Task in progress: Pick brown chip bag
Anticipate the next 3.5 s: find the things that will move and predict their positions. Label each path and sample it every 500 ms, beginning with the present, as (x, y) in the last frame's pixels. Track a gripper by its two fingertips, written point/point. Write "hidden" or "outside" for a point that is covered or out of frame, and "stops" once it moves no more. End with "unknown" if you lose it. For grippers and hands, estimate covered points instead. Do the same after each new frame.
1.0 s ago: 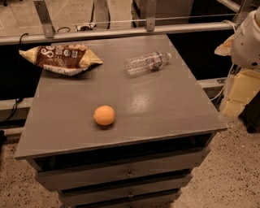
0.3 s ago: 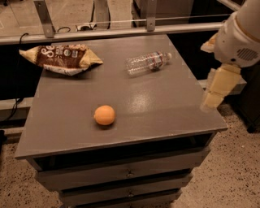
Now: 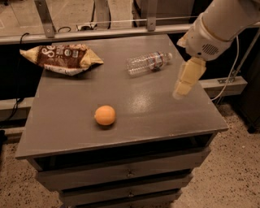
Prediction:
brown chip bag: (61, 59) (61, 59) (61, 59) (61, 59) (60, 59) (59, 58) (62, 56) (66, 54)
robot gripper: (177, 97)/(178, 85) (142, 83)/(145, 73) (113, 76)/(116, 65) (97, 75)/(101, 63) (81, 74)/(86, 61) (73, 70)/(77, 61) (78, 58)/(80, 54) (81, 49)/(83, 46)

